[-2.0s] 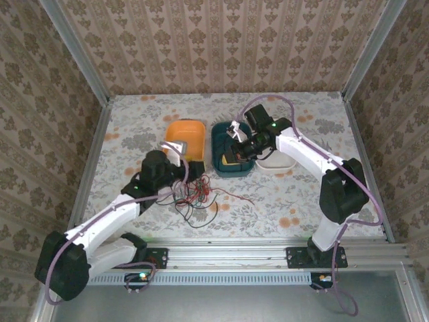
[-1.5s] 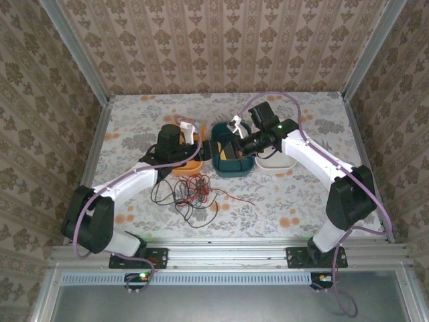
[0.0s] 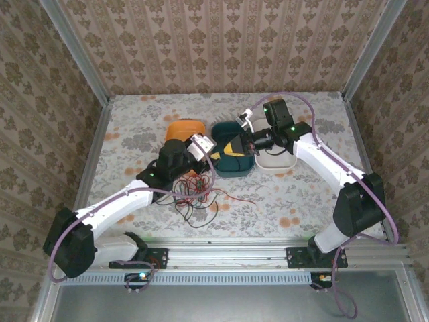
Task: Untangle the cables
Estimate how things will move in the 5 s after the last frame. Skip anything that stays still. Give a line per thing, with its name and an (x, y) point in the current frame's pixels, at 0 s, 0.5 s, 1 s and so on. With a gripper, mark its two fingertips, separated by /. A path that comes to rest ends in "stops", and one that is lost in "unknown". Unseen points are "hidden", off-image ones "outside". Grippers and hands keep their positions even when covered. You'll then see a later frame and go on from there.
black cable: (230, 155) (229, 154) (221, 149) (226, 150) (230, 152) (230, 153) stops
robot's left gripper: (205, 141)/(217, 154) (219, 149)/(221, 152) (202, 134)/(202, 135) (197, 139)/(198, 139) (216, 127)/(216, 128) (225, 137)/(225, 137) (218, 136)/(231, 145) (223, 124)/(242, 136) (209, 121)/(232, 125) (142, 159)/(165, 149) (149, 158)/(171, 149)
robot's right gripper: (225, 152)/(225, 153) (224, 158)/(224, 158) (230, 146)/(235, 150) (251, 137)/(259, 142) (254, 143)/(263, 147) (257, 144)/(265, 148) (257, 144)/(266, 147) (258, 148)/(266, 151) (242, 156)/(250, 158) (214, 159)/(223, 159) (247, 135)/(258, 135)

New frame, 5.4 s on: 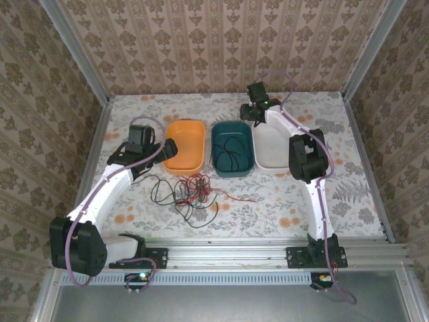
orange bin: (185, 147) (185, 147) (185, 147) (184, 147) (184, 147) (184, 147) (183, 147) (176, 147) stops
teal bin: (233, 149) (231, 153) (231, 156) (231, 156) (231, 156) (231, 156) (230, 154) (223, 146) stops
robot's left gripper: (149, 157)/(171, 148) (145, 156)/(167, 147) (141, 156)/(163, 146) (140, 155)/(162, 146) (139, 155)/(162, 145) (140, 155)/(163, 145) (143, 156)/(166, 147) (146, 156)/(169, 148) (152, 155)/(175, 149) (152, 153)/(176, 147) (159, 150)/(183, 146)
robot's right gripper: (244, 114)/(255, 114) (229, 117)/(238, 119) (214, 125)/(224, 123) (205, 156)/(213, 152) (209, 158)/(216, 153) (214, 159)/(222, 156) (208, 167)/(213, 165) (211, 162)/(215, 161) (212, 159)/(215, 158) (214, 162)/(215, 162) (220, 155)/(221, 155)

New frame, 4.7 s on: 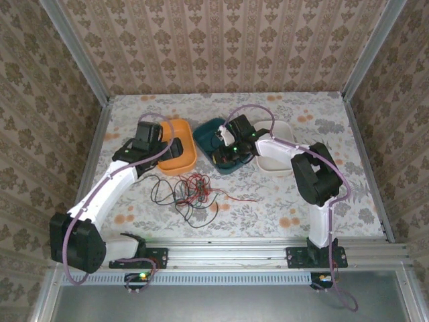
orange bin: (176, 147) (176, 147) (176, 147) (176, 147) (174, 147) (180, 144) (190, 140) stops
teal bin: (223, 146) (223, 146) (223, 146) (223, 146) (221, 146) (224, 144) (231, 142) stops
white bin: (276, 148) (276, 148) (276, 148) (276, 148) (267, 144) (265, 142) (270, 143) stops
robot's left gripper: (153, 153)/(177, 147) (162, 149)/(185, 145) (162, 148)/(186, 144) (167, 153)/(190, 148) (181, 142)/(202, 139) (201, 140)/(221, 139) (202, 132)/(223, 133) (167, 139)/(190, 135) (145, 170)/(168, 163) (152, 194)/(169, 188) (161, 193)/(174, 190)
robot's right gripper: (215, 161)/(216, 161) (222, 147)/(224, 147) (228, 150)/(237, 148) (252, 138)/(261, 138) (249, 140)/(257, 143) (243, 136)/(249, 139) (250, 137)/(259, 138) (227, 159)/(236, 154) (215, 172)/(222, 166) (217, 176)/(224, 171) (218, 176)/(225, 171)

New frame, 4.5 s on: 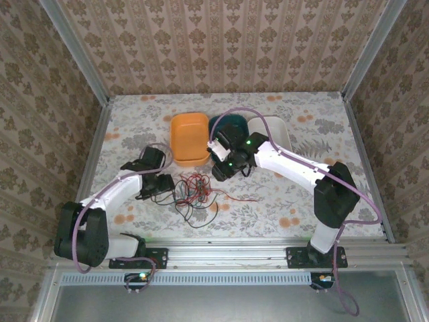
black cable: (172, 192) (172, 192) (172, 192) (172, 192) (173, 192) (173, 193) (175, 191) (181, 164) (185, 141) (191, 123) (194, 141)
black cable: (193, 209) (193, 209) (193, 209) (194, 210) (194, 211) (194, 211) (194, 210) (181, 199) (177, 201) stops
red cable: (202, 190) (203, 190) (203, 190) (204, 190) (205, 190) (206, 190) (206, 189) (210, 189) (213, 191) stops
green cable: (199, 192) (199, 192) (199, 192) (199, 193) (200, 194) (200, 195) (200, 194) (200, 186) (202, 182) stops
robot's left gripper: (152, 193)/(169, 188) (161, 193)/(174, 190) (167, 185)/(179, 184) (174, 185)/(183, 184) (177, 184)/(186, 184) (175, 190)/(182, 190) (179, 189)/(179, 189) (170, 136)/(170, 136) (173, 110)/(173, 110) (177, 67)/(177, 67) (187, 94)/(187, 95)
robot's right gripper: (217, 176)/(224, 170) (218, 176)/(225, 171) (219, 177)/(226, 171) (219, 176)/(226, 171) (219, 176)/(226, 171) (220, 177)/(227, 172) (222, 177)/(229, 172) (225, 161)/(233, 156) (233, 151)/(242, 147) (250, 143)/(258, 142) (246, 147)/(254, 145)

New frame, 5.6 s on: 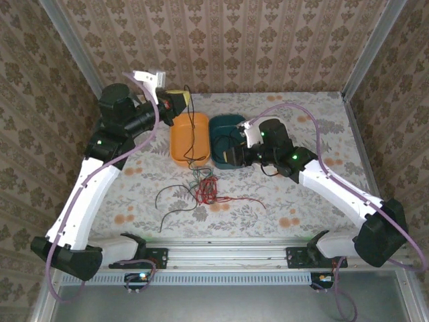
black cable: (192, 135) (199, 142) (205, 142) (213, 135) (230, 122) (242, 102) (236, 94) (241, 60) (243, 57) (238, 89) (234, 120)
green cable: (203, 180) (202, 181) (203, 181) (204, 181) (211, 182) (216, 182) (219, 182) (219, 177) (219, 184) stops
robot's left gripper: (189, 95)/(189, 95) (197, 107)/(197, 107) (204, 108)/(205, 108) (196, 135)/(210, 141) (208, 157)/(218, 162) (204, 171)/(214, 175) (199, 179)/(208, 183) (198, 180)/(208, 183) (199, 184)/(208, 187) (172, 155)/(183, 155) (164, 159)/(175, 157)
robot's right gripper: (224, 155)/(231, 152) (204, 148)/(212, 139) (196, 134)/(198, 133) (209, 122)/(210, 122) (222, 99)/(223, 98) (241, 73)/(242, 73) (233, 60)/(235, 60) (246, 8)/(248, 7) outside (229, 85)/(230, 85) (230, 108)/(231, 108)

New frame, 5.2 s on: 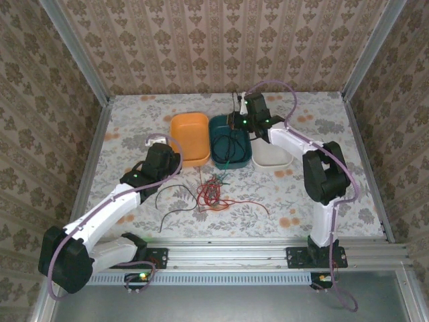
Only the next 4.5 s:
black cable: (232, 133) (231, 136) (228, 134) (219, 134) (215, 134) (215, 134) (215, 134) (222, 132) (236, 129) (249, 125)
robot's right gripper: (230, 120)/(230, 120) (230, 142)/(231, 142) (227, 133)/(240, 135) (226, 132)/(237, 133) (205, 131)/(215, 128) (221, 126)/(232, 124) (221, 131)/(225, 130) (238, 133)/(238, 133) (260, 119)/(260, 119) (269, 97)/(269, 98)

